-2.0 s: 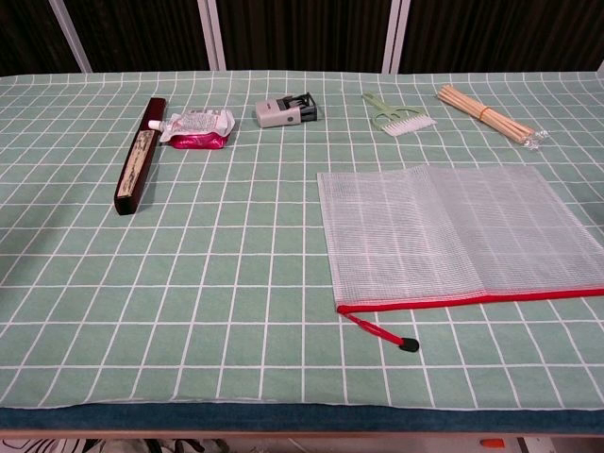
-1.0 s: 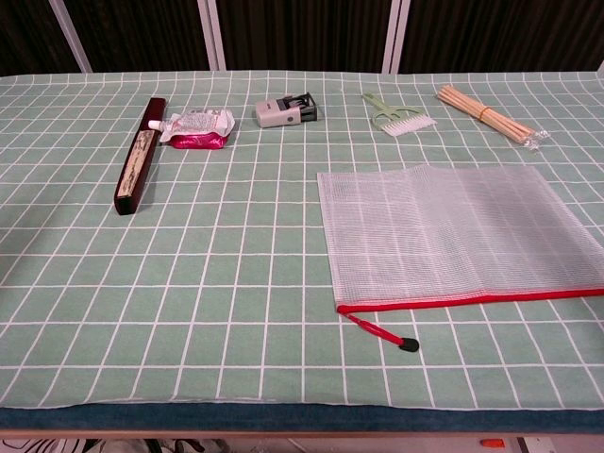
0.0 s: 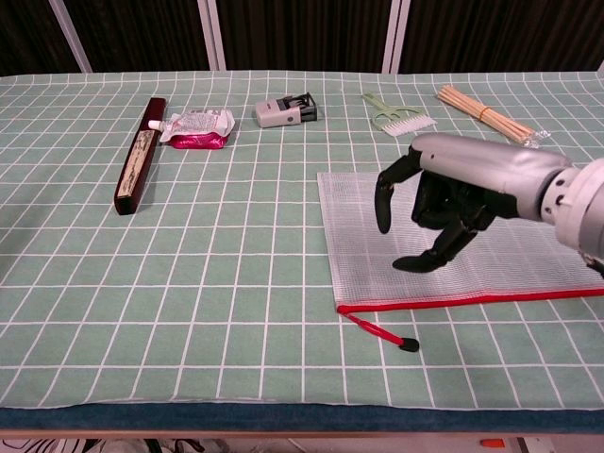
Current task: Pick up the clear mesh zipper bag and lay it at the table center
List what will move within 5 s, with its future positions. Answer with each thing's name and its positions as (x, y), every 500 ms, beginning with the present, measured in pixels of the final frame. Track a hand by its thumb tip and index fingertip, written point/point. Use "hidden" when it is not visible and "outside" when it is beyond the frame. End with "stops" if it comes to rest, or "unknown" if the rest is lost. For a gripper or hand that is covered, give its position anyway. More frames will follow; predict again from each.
clear mesh bag with red zipper: (457, 235) (457, 235) (457, 235) (457, 235) (457, 235) (457, 235) (457, 235) (459, 233) (472, 214) (463, 205) (450, 202)
left robot hand: outside outside outside outside outside outside outside outside outside (129, 51)/(164, 8) (241, 83)/(278, 47)
right robot hand: (395, 264)/(384, 230) (388, 312)/(381, 283) (386, 334)/(381, 308) (389, 346)/(385, 322) (392, 341)/(391, 327) (393, 334)/(392, 327) (397, 319)/(394, 313) (390, 242)/(384, 236) (365, 136)/(358, 131) (344, 78)/(337, 72) (331, 60)/(324, 53)

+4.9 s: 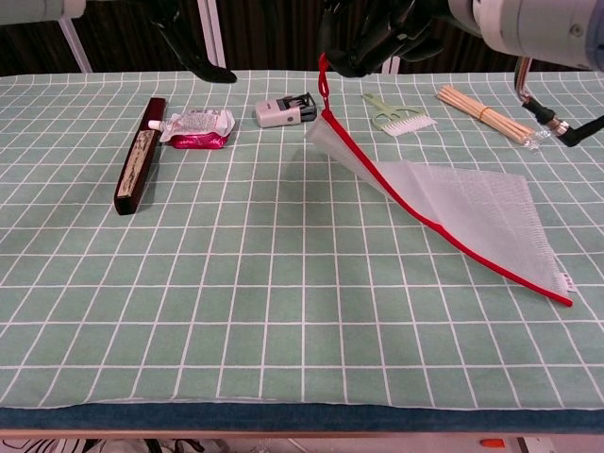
clear mesh bag with red zipper: (450, 202) (449, 203) (449, 203) (449, 203) (450, 204) (449, 202) (444, 193) (434, 179) (414, 155) (391, 122) (365, 88)
left robot hand: (233, 78)/(272, 40) (273, 103)/(301, 76) (303, 120)/(323, 101) (317, 124)/(331, 109) (323, 124)/(335, 111) (329, 120)/(338, 109) (330, 101)/(338, 90) (332, 75)/(339, 63) (336, 31)/(342, 20) outside outside
right robot hand: (330, 59)/(324, 53) (333, 60)/(327, 54) (335, 60)/(330, 54) (339, 58)/(333, 52) (339, 57)/(333, 51) (342, 56)/(336, 50) (357, 55)/(351, 49) (374, 59)/(369, 52) (388, 69)/(384, 60) (395, 76)/(390, 67) (439, 76)/(435, 66)

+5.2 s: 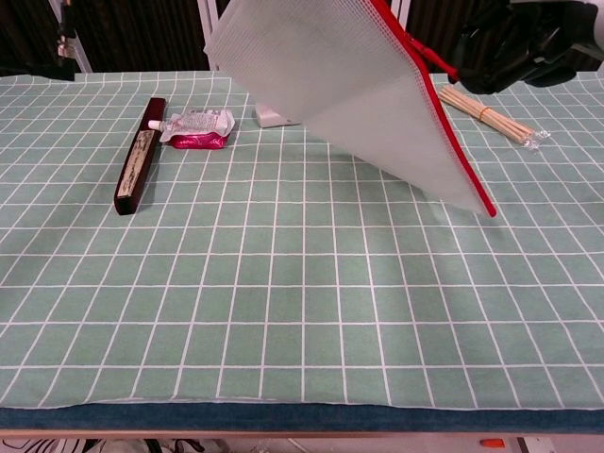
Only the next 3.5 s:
clear mesh bag with red zipper: (354, 75) (334, 61) (317, 65) (324, 93) (333, 249) stops
right robot hand: (461, 76)/(457, 65) (529, 61)/(527, 51) (563, 52)/(562, 42) (565, 54)/(563, 44) (557, 86)/(561, 55) outside outside outside

